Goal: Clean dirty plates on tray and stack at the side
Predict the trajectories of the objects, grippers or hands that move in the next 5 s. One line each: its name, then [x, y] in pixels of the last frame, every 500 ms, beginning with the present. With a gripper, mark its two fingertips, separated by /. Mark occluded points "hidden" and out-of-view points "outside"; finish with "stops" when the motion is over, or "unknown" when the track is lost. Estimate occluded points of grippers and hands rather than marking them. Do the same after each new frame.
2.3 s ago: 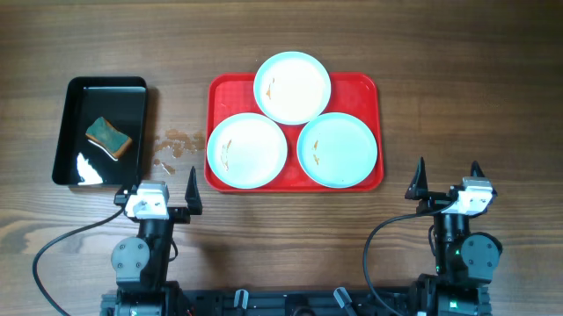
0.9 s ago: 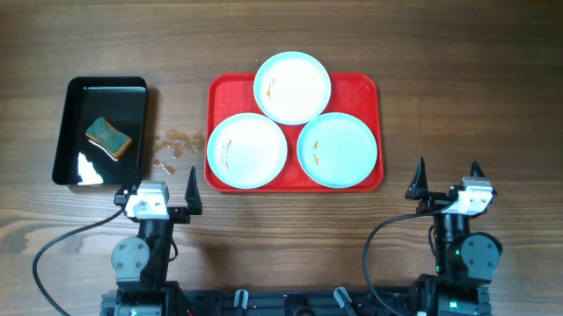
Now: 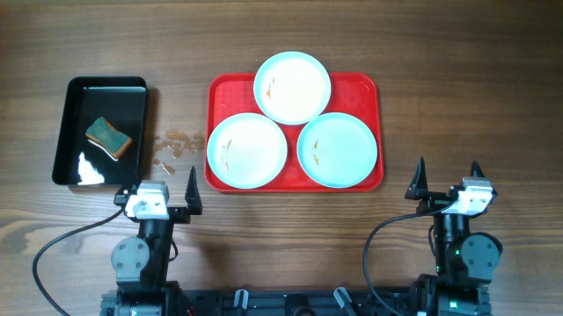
robot's left gripper: [141, 166]/[190, 168] [146, 165]/[195, 169] [217, 179]/[251, 224] [213, 174]/[247, 220] [189, 136]/[227, 149] [206, 152]/[236, 139] [162, 149]/[197, 121] [104, 140]/[128, 101] [88, 151]/[112, 115] [95, 144]/[113, 119] [108, 150]/[120, 133]

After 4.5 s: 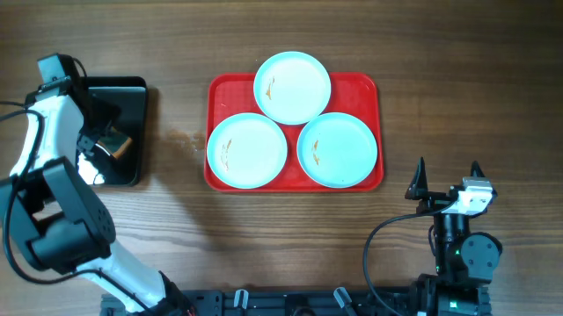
green and orange sponge: [108, 138] [110, 139] [112, 140] [111, 140] [109, 140] [112, 141] [114, 141] [115, 141] [116, 141] [117, 141] [104, 125]
robot's left gripper: [95, 144]/[113, 119] [108, 150]/[120, 133] [102, 155]/[122, 127] [95, 144]/[107, 129] [90, 156]/[114, 125] [113, 147]/[117, 141] [104, 161]/[128, 130] [119, 147]/[120, 145] [107, 154]/[127, 126] [117, 141]/[117, 141] [98, 120]/[98, 120]

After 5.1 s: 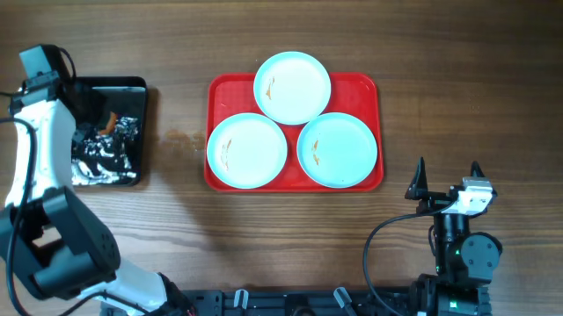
green and orange sponge: [101, 121] [112, 139] [113, 144] stops
robot's left gripper: [94, 116]/[94, 116] [108, 135]/[108, 135] [105, 139]/[109, 133] [95, 154]/[116, 125] [99, 155]/[116, 133] [102, 151]/[114, 135] [102, 151]/[114, 135] [103, 149]/[113, 136] [102, 149]/[113, 135] [98, 152]/[109, 137] [104, 149]/[113, 136]

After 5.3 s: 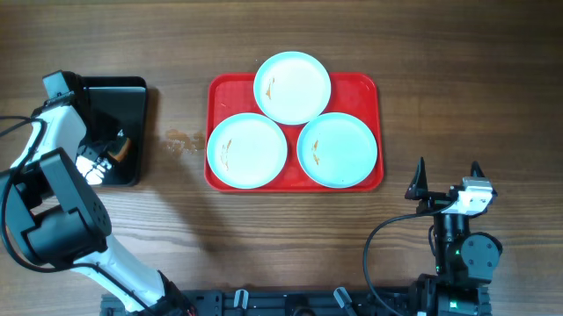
green and orange sponge: [111, 145] [107, 136] [105, 131] [114, 150] [113, 151] [113, 151] [112, 149] stops
robot's left gripper: [108, 145]/[111, 140] [110, 144]/[110, 144] [95, 122]/[95, 122] [106, 143]/[106, 143] [105, 147]/[105, 147] [105, 147]/[105, 147] [104, 145]/[104, 145] stops
robot's right gripper: [422, 159]/[472, 162] [422, 159]/[472, 162] [422, 159]/[472, 162] [422, 159]/[472, 162] [422, 159]/[472, 162] [422, 160]/[473, 162] [404, 161]/[451, 156] [424, 171]/[420, 155] [391, 138]/[414, 128] [308, 153]/[347, 131] [281, 138]/[300, 131]

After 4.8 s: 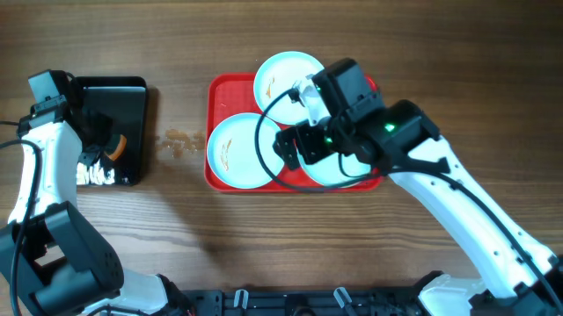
green and orange sponge: [111, 145] [112, 147] [113, 147] [113, 147] [113, 147] [113, 149] [127, 144] [146, 137] [164, 129] [211, 131] [243, 150]
robot's left gripper: [103, 141]/[103, 141] [103, 143]/[104, 142] [103, 144]/[104, 142] [104, 143]/[104, 143] [104, 143]/[104, 143] [104, 144]/[104, 144] [104, 145]/[104, 145] [117, 138]/[117, 138] [158, 125]/[158, 125] [211, 128]/[212, 128] [246, 149]/[246, 149]
robot's right gripper: [275, 146]/[315, 127] [275, 141]/[293, 135] [274, 138]/[287, 134] [273, 133]/[284, 130] [276, 139]/[287, 136] [281, 138]/[284, 138] [281, 140]/[285, 139] [281, 137]/[281, 137] [279, 138]/[280, 137] [281, 142]/[282, 142] [286, 144]/[286, 144]

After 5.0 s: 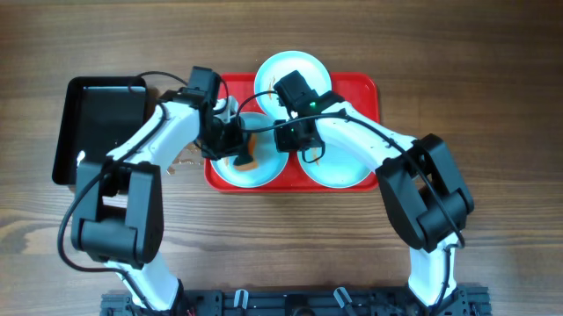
green and orange sponge: [245, 152] [259, 154] [239, 152] [226, 150] [233, 146] [244, 143] [227, 147] [220, 141] [224, 141] stops
light blue plate: [249, 149] [252, 147] [250, 146] [248, 146] [250, 145] [251, 146] [246, 147] [250, 146] [264, 129] [298, 96] [299, 95]
robot's left gripper: [247, 150]/[247, 150] [263, 151]/[263, 151] [239, 149]/[239, 149] [216, 144]/[216, 144] [232, 136]/[232, 136] [247, 134]/[247, 134] [214, 141]/[214, 141] [212, 133]/[212, 133] [221, 131]/[222, 131] stops
robot's right gripper: [287, 144]/[287, 144] [289, 142]/[290, 142] [287, 144]/[288, 144] [287, 144]/[287, 144] [288, 143]/[289, 143] [289, 143]/[289, 143] [284, 144]/[285, 144] [288, 142]/[288, 142] [301, 120]/[301, 120] [339, 83]/[340, 83] [325, 83]/[326, 83]

